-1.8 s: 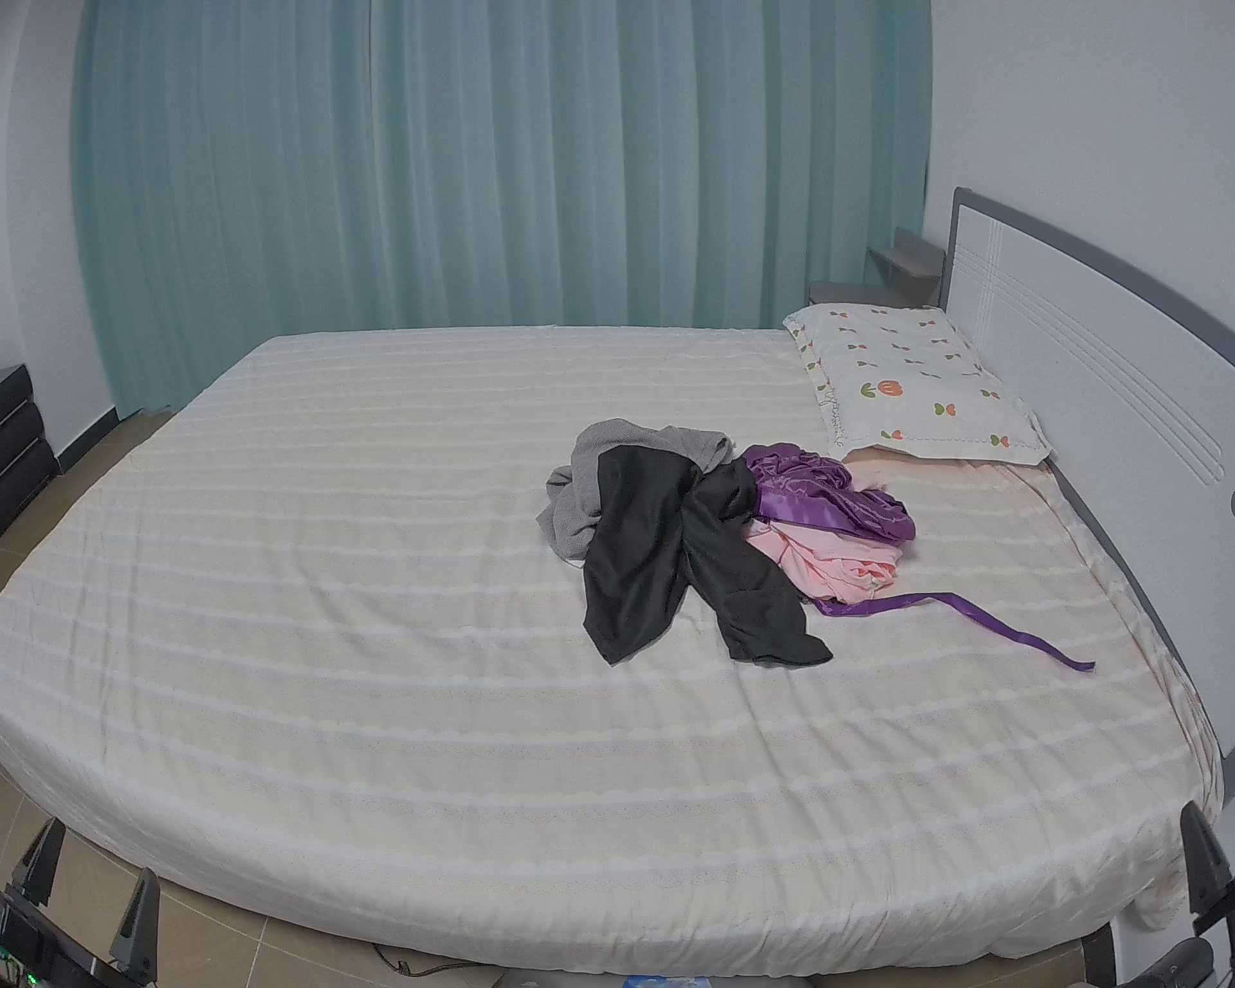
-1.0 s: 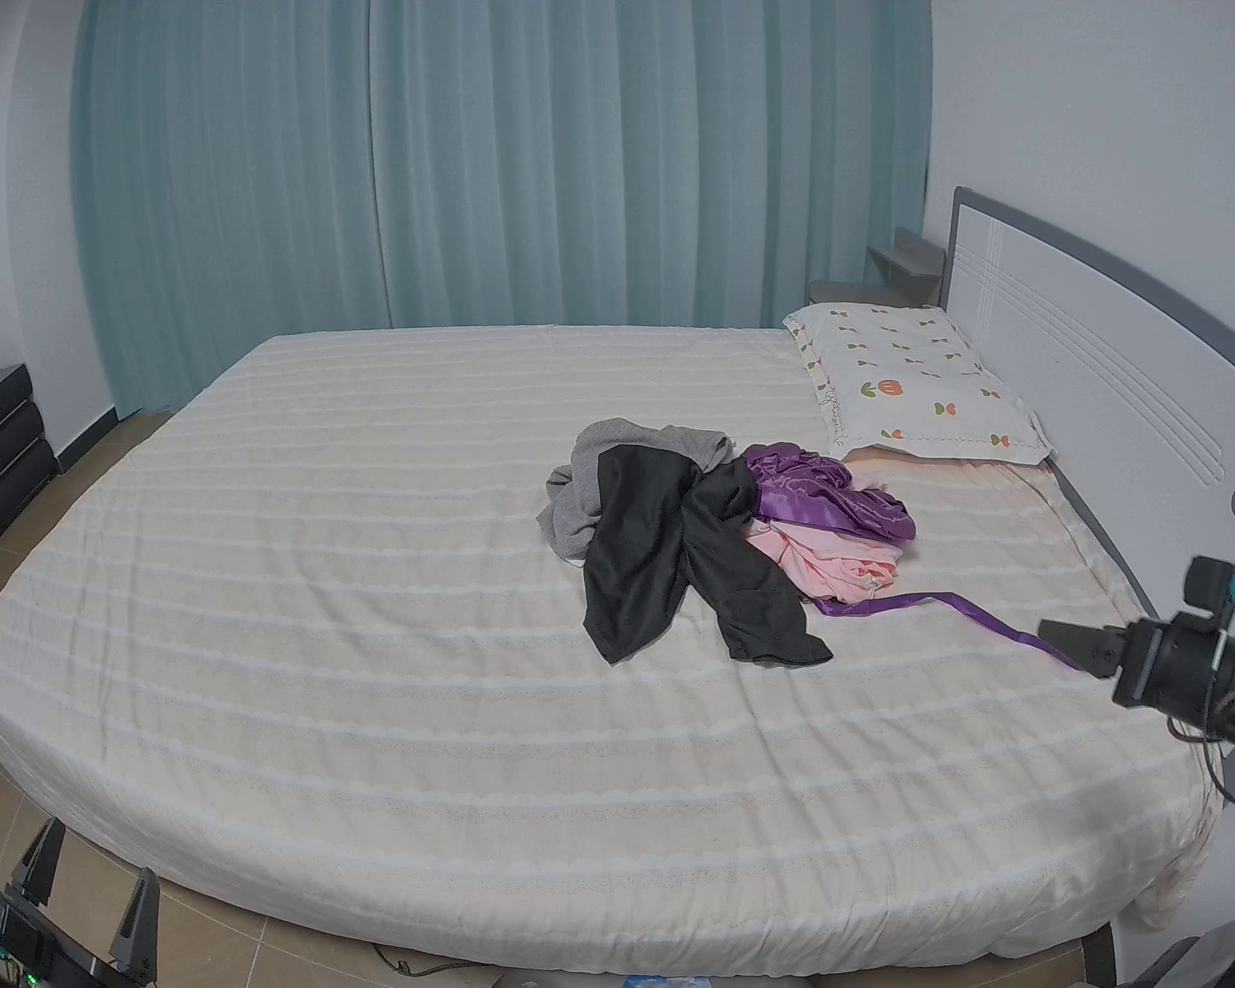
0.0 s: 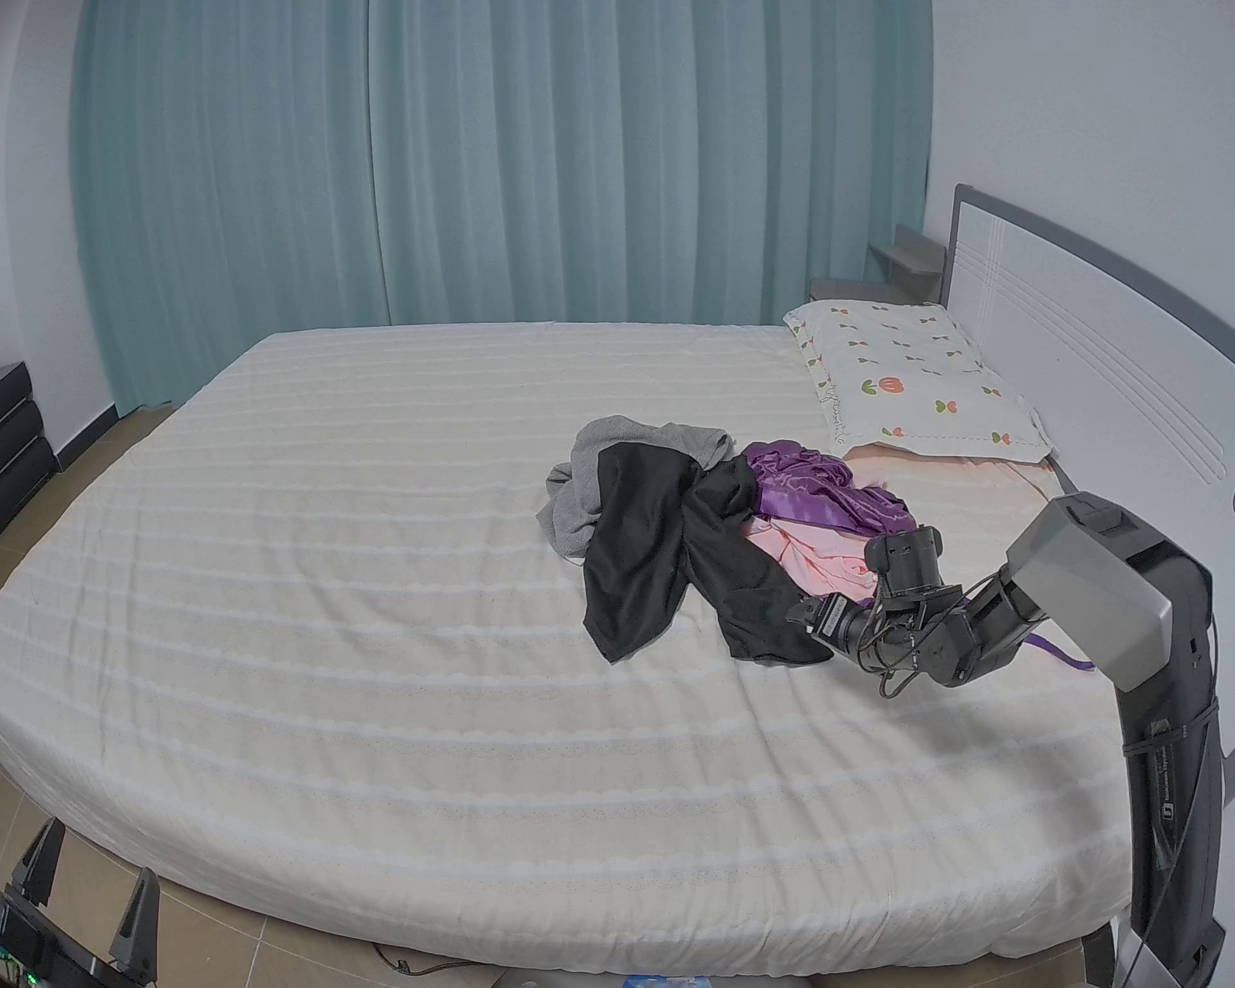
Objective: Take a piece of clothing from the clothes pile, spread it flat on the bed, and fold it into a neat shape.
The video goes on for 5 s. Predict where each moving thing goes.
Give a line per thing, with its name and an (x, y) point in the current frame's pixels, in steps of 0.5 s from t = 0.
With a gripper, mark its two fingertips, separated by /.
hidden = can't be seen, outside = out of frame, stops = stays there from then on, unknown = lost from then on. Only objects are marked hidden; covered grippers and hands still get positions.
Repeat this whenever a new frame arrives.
black T-shirt: (689, 552) (689, 552) (689, 552) (686, 554) (708, 569) (751, 581) (765, 574) (770, 577) (768, 573) (762, 569) (757, 557)
robot's left gripper: (63, 823)/(150, 873) (63, 823)/(150, 873) (63, 823)/(150, 873) (63, 823)/(150, 873) (63, 823)/(150, 873) (56, 816)/(141, 865) (47, 698)/(121, 745) (252, 693)/(345, 735) (446, 722)/(548, 756) (512, 684)/(603, 692) (554, 688)/(634, 696)
robot's right gripper: (794, 617)/(854, 654) (773, 620)/(832, 656) (783, 640)/(789, 644) (789, 654)/(793, 657) (805, 574)/(809, 578) (849, 425)/(852, 431) (865, 393)/(867, 400) (869, 379)/(871, 387) (864, 374)/(866, 382) (856, 369)/(858, 377) (845, 354)/(847, 362)

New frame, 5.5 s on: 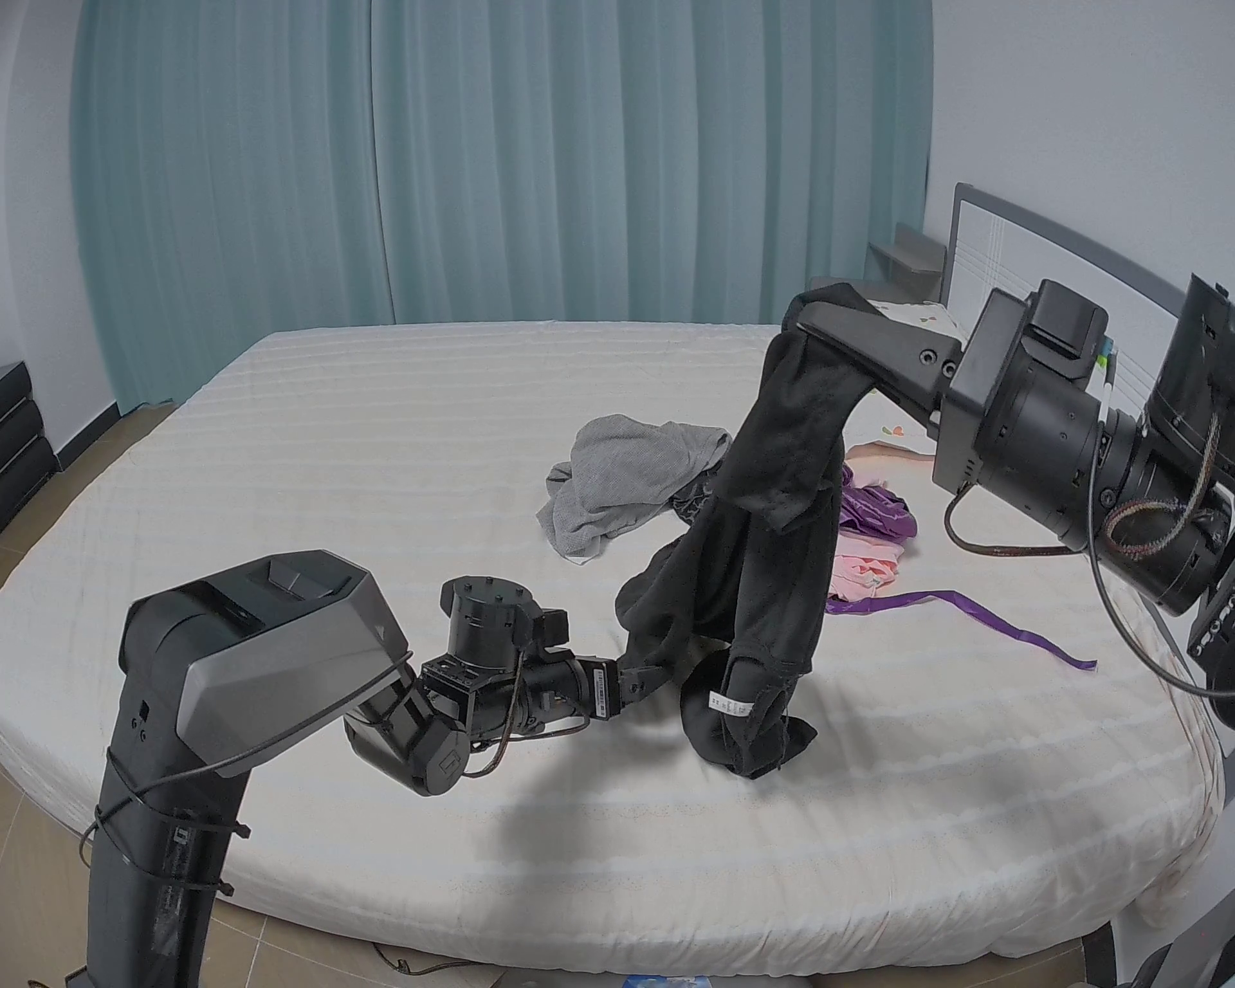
black T-shirt: (753, 544) (766, 566) (779, 588) (775, 548) (718, 624) (687, 650) (666, 655) (662, 651) (677, 652) (689, 657) (698, 661)
robot's left gripper: (592, 659)/(667, 667) (625, 658)/(636, 658) (581, 664)/(587, 663) (476, 508)/(481, 505) (463, 559)/(467, 556) (476, 661)/(480, 657) (473, 681)/(477, 678) (469, 662)/(473, 658) (462, 656)/(466, 652) (452, 655)/(456, 651) (442, 657)/(445, 652)
robot's right gripper: (807, 316)/(810, 324) (826, 307)/(829, 315) (887, 342)/(890, 348) (917, 269)/(920, 276) (847, 452)/(850, 457) (799, 576)/(803, 581) (793, 594)/(797, 599) (795, 595)/(798, 600) (815, 582)/(819, 587) stops

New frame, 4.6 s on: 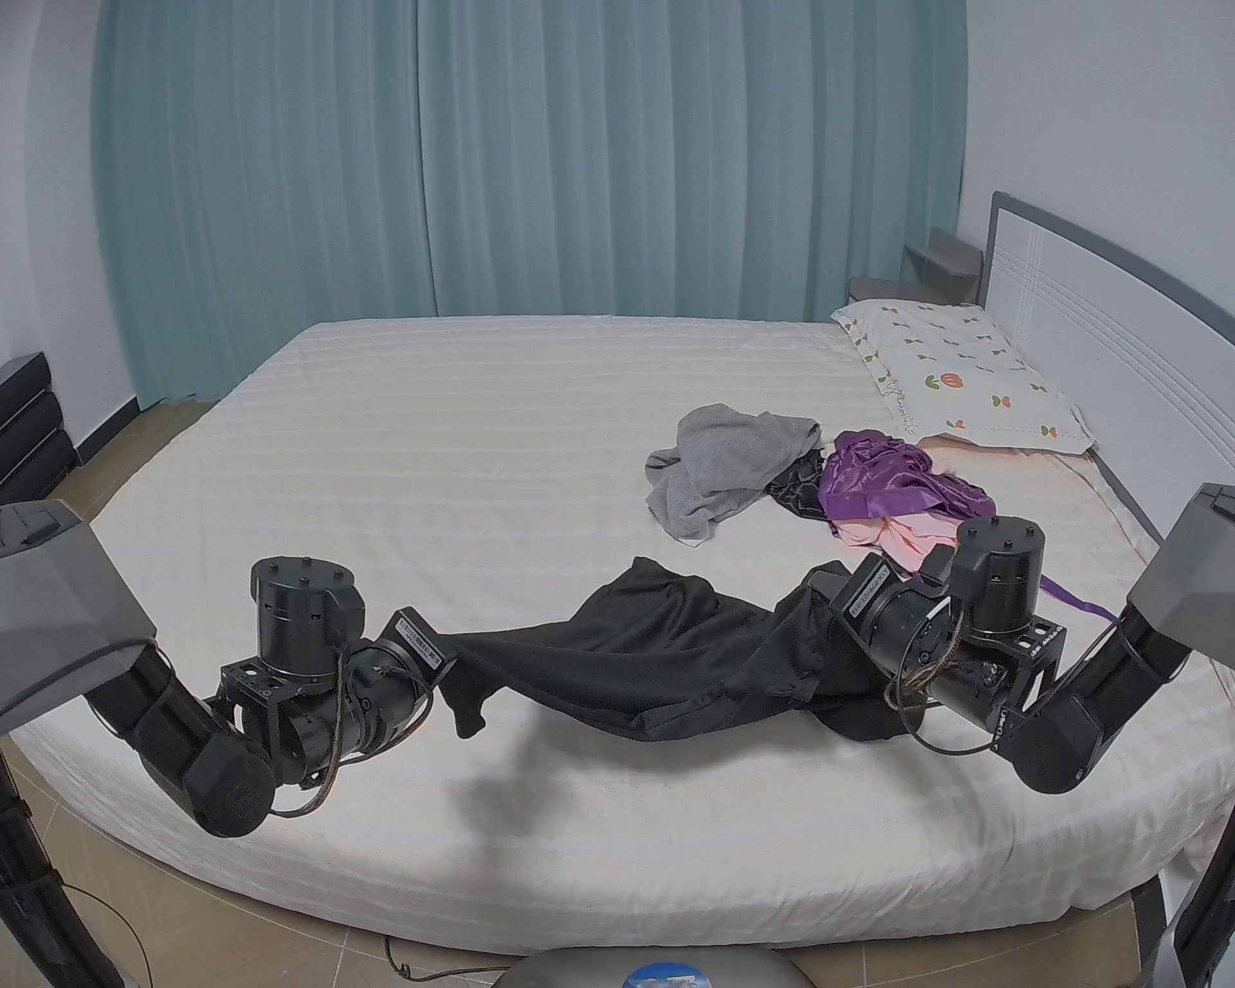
black T-shirt: (691, 658) (699, 662) (708, 666) (716, 670) (722, 673) (710, 667) (711, 638) (715, 589) (709, 580) (695, 639) (694, 695)
robot's left gripper: (450, 654)/(454, 650) (442, 659)/(445, 654) (442, 660)/(445, 655) (443, 662)/(446, 657) (443, 666)/(447, 661) (433, 664)/(437, 659) (390, 602)/(395, 597) (377, 425)/(381, 419) (426, 426)/(431, 421) (467, 482)/(471, 478) (492, 557)/(496, 553)
robot's right gripper: (816, 583)/(820, 588) (819, 574)/(823, 579) (823, 573)/(827, 578) (824, 570)/(828, 575) (839, 571)/(843, 576) (868, 587)/(872, 592) (944, 510)/(947, 516) (1025, 290)/(1028, 297) (947, 314)/(951, 320) (884, 400)/(888, 404) (849, 493)/(854, 498)

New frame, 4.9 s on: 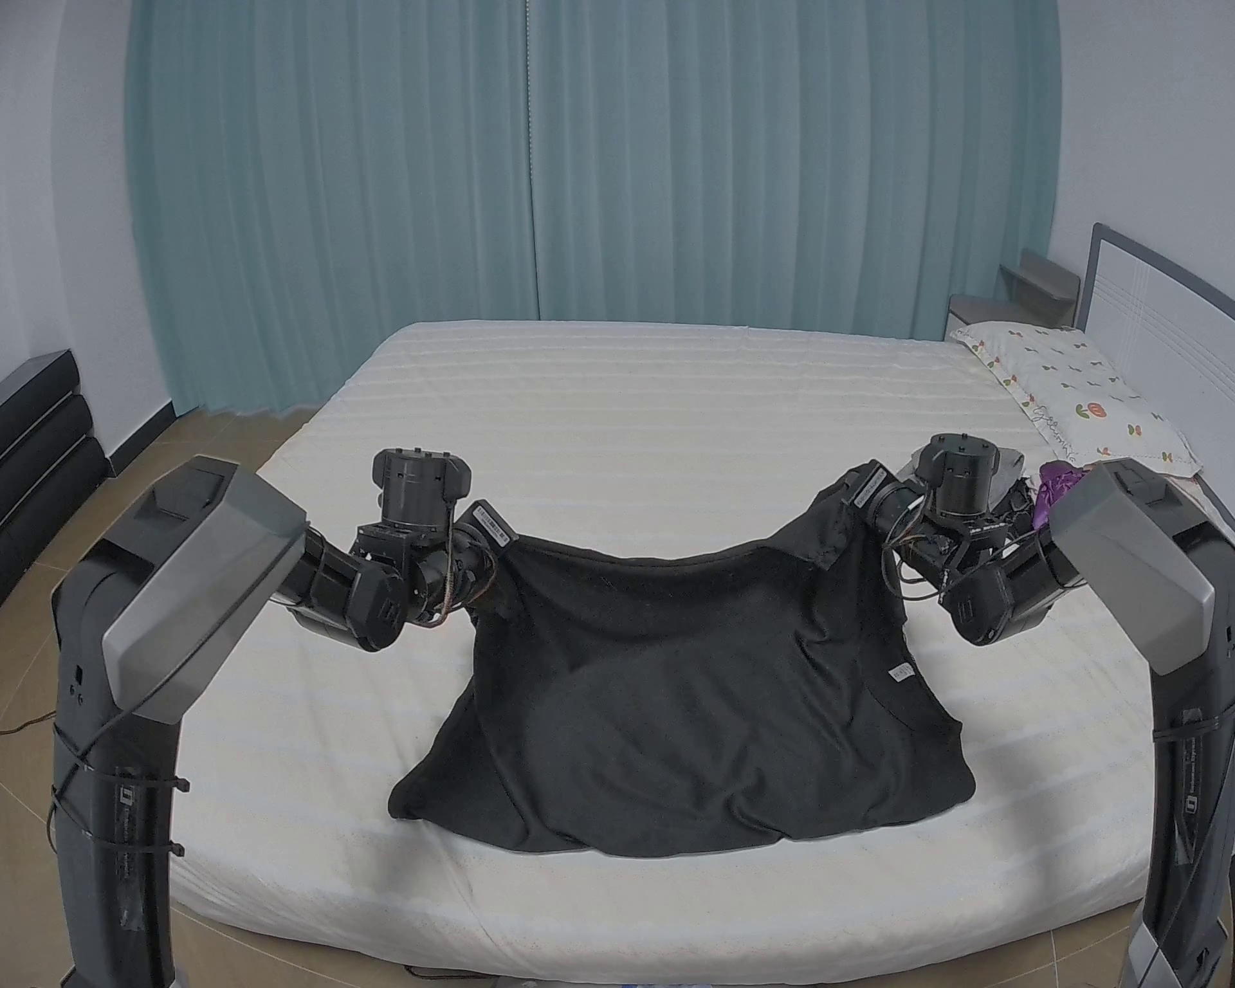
robot's left gripper: (490, 547)/(494, 543) (465, 607)/(521, 553) (437, 617)/(494, 562) (435, 675)/(497, 619) (434, 670)/(485, 600) (425, 683)/(459, 605) (418, 693)/(450, 614) (418, 695)/(449, 615) (417, 695)/(449, 615) (416, 698)/(448, 619) (412, 711)/(445, 632)
robot's right gripper: (852, 483)/(856, 487) (827, 514)/(877, 557) (835, 543)/(883, 590) (836, 580)/(887, 627) (833, 579)/(886, 627) (812, 577)/(865, 624) (813, 593)/(831, 608) (809, 508)/(811, 511) (781, 511)/(824, 551) (796, 549)/(843, 593) (844, 616)/(889, 670)

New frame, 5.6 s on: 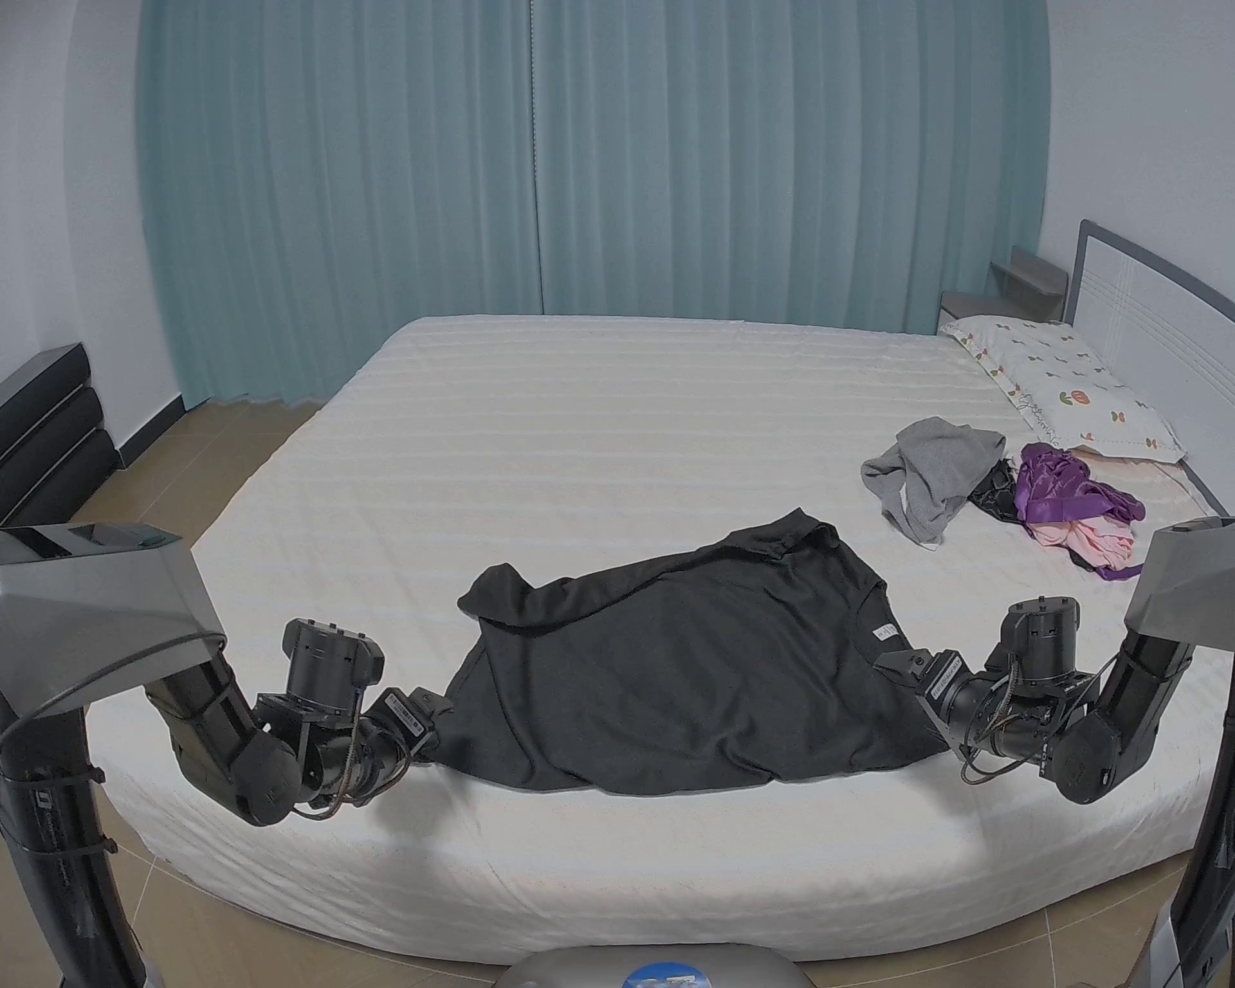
black T-shirt: (691, 668) (691, 662) (691, 658) (691, 654) (693, 642) (697, 624) (694, 617) (687, 617) (685, 617) (681, 617) (687, 633)
robot's left gripper: (386, 769)/(444, 707) (400, 753)/(464, 700) (424, 730)/(428, 727) (410, 705)/(414, 702) (405, 664)/(408, 660) (391, 643)/(394, 638) (387, 655)/(390, 650) (387, 662)/(390, 657) stops
robot's right gripper: (881, 664)/(923, 722) (883, 685)/(928, 740) (888, 718)/(938, 765) (902, 728)/(920, 745) (907, 671)/(909, 674) (896, 597)/(899, 600) (869, 554)/(871, 557) (830, 554)/(873, 602) (829, 616)/(879, 655) (845, 649)/(850, 653) (875, 658)/(878, 661)

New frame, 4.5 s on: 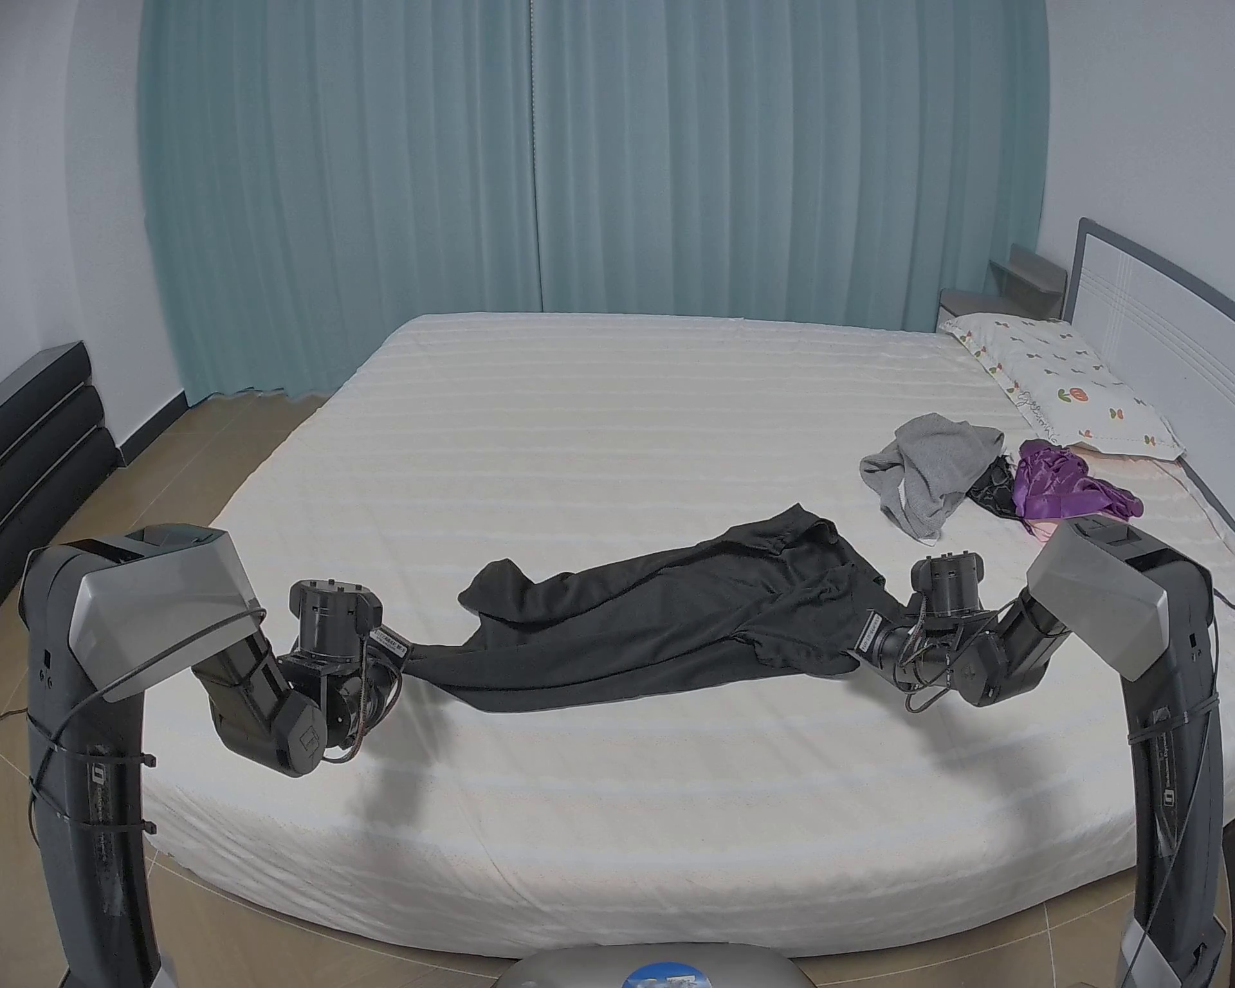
black T-shirt: (681, 617) (687, 633) (686, 663) (685, 687) (685, 688) (685, 691) (687, 702) (681, 745) (687, 758) (679, 762) (675, 764)
robot's left gripper: (388, 663)/(391, 659) (388, 669)/(391, 665) (381, 711)/(385, 708) (378, 739)/(383, 736) (380, 736)/(385, 733) (378, 743)/(383, 740) (363, 762)/(368, 760) (339, 812)/(345, 811) (365, 820)/(371, 820) (341, 827)/(427, 809) (323, 800)/(404, 773)
robot's right gripper: (845, 649)/(850, 653) (875, 658)/(878, 661) (907, 730)/(910, 733) (871, 736)/(926, 774) (866, 734)/(910, 761) (899, 766)/(902, 768) (920, 774)/(924, 775) (961, 843)/(965, 843) (954, 859)/(960, 859) (902, 799)/(967, 807) (926, 788)/(932, 790)

